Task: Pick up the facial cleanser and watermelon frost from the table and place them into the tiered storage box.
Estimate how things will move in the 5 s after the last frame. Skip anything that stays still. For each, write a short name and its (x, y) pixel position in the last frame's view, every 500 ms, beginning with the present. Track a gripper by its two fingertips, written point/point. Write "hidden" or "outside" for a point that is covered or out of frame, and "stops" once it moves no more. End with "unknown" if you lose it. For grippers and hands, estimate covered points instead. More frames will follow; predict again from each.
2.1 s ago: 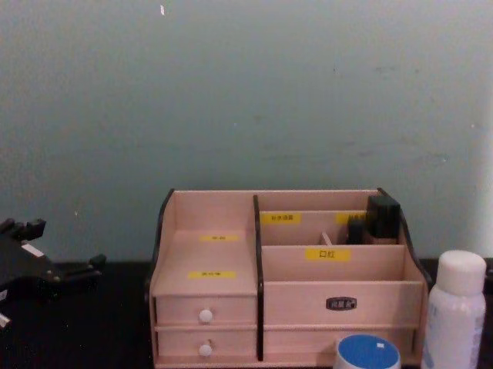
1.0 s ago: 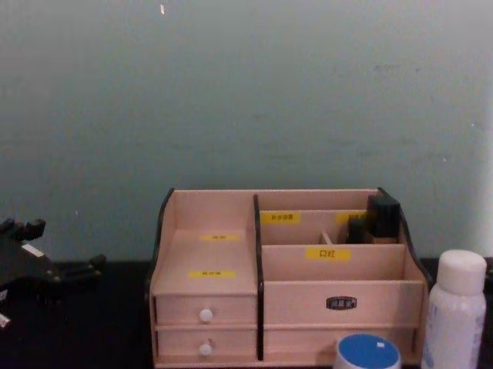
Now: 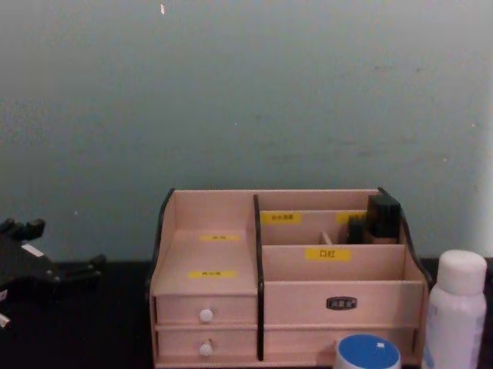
white spray bottle: (454, 327) (454, 327) (454, 327) (454, 327) (454, 327) (454, 327) (453, 328) (453, 324) (454, 272) (419, 195) (361, 158)
robot's right gripper: (490, 271)/outside outside outside (448, 338)/outside (423, 330)/(476, 300) (418, 332)/(472, 304) (423, 327)/(464, 306) (428, 324)/(460, 308) (439, 271)/(470, 256) (402, 173)/(432, 162) (333, 142)/(362, 134)

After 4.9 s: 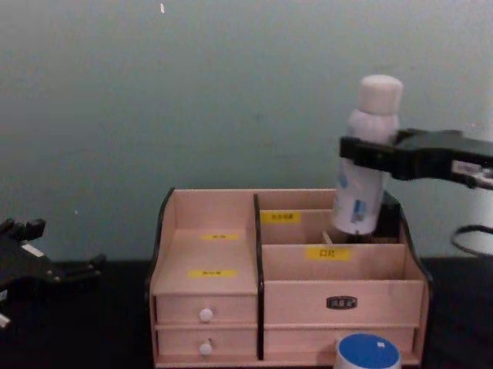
white spray bottle: (367, 156) (343, 162) (319, 167) (308, 178) (309, 193) (307, 208) (306, 216) (306, 219) stops
robot's right gripper: (349, 146)/(378, 136) (309, 147)/(337, 140) (302, 156)/(329, 150) (291, 169)/(317, 163) (292, 183)/(318, 177) (290, 200)/(316, 193) (289, 207)/(316, 199) (286, 208)/(320, 198) (281, 209)/(326, 196) (290, 163)/(337, 150) (326, 189)/(373, 169)

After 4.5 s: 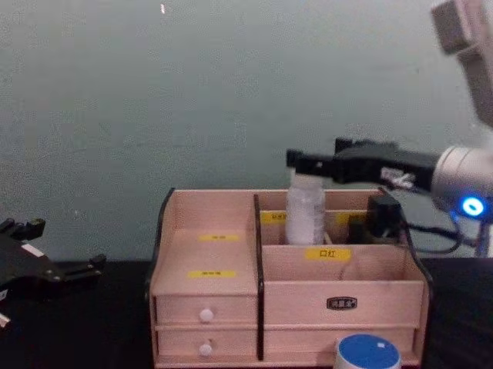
clear jar with blue lid: (367, 367) (367, 367) (367, 367) (367, 367) (367, 367) (367, 367) (367, 367) (366, 367) (365, 367) (357, 349) (321, 285)
robot's right gripper: (292, 159)/(339, 146) (330, 202)/(377, 180) (367, 332)/(411, 295) outside/(409, 333) outside/(396, 332) outside/(385, 334) outside/(384, 337) outside/(380, 340) outside/(378, 342) (344, 353)/(374, 321) (307, 277)/(338, 247)

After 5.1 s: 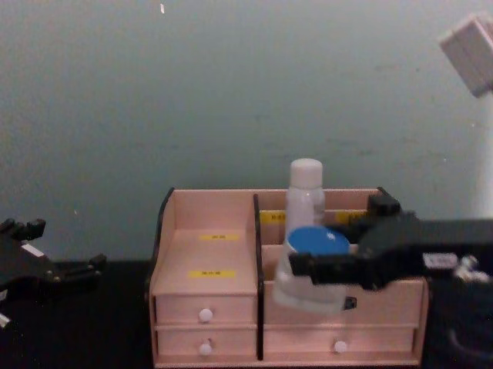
clear jar with blue lid: (313, 271) (280, 254) (248, 238) (216, 222) (216, 228) (217, 234) (218, 240) stops
robot's right gripper: (300, 265)/(330, 237) (254, 208)/(285, 187) (213, 192)/(245, 174) (201, 207)/(233, 191) (204, 222)/(236, 207) (203, 228)/(234, 213) (202, 227)/(236, 211) (197, 229)/(241, 209) (199, 186)/(244, 169) (264, 96)/(313, 87) (400, 108)/(459, 101)

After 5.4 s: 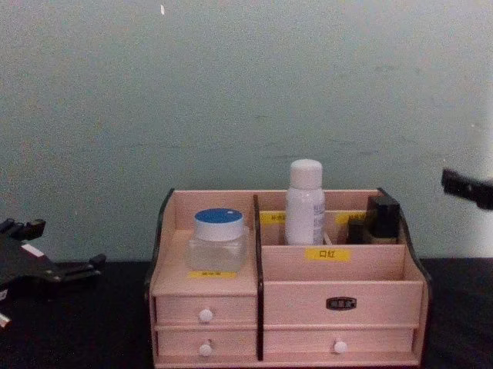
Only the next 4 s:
robot's right gripper: (449, 179)/outside (443, 236)/outside stops

